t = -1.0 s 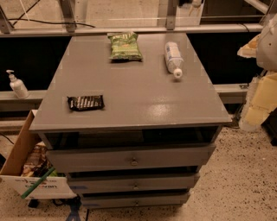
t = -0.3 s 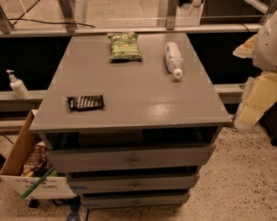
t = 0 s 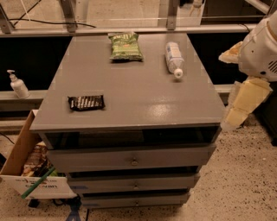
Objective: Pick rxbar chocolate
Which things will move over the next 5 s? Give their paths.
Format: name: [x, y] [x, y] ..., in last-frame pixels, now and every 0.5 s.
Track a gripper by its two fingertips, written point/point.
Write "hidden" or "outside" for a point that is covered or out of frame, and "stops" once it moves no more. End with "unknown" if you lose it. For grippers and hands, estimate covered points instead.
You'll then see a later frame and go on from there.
robot gripper: [220, 58]/[226, 128] [187, 69]/[196, 135] [151, 80]/[163, 144] [128, 82]/[139, 144] [123, 82]/[134, 144] [115, 75]/[122, 135] [109, 67]/[113, 123] [104, 67]/[101, 117] [99, 71]/[92, 117] [93, 83]/[89, 114] [88, 95]/[85, 110]

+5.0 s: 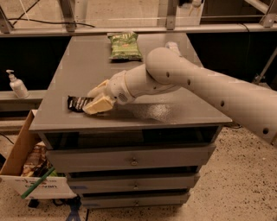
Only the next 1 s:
black rxbar chocolate bar: [85, 105] [87, 101] [85, 92]
robot gripper: [88, 95]/[85, 110] [90, 91]/[86, 105] [89, 82]/[85, 97]

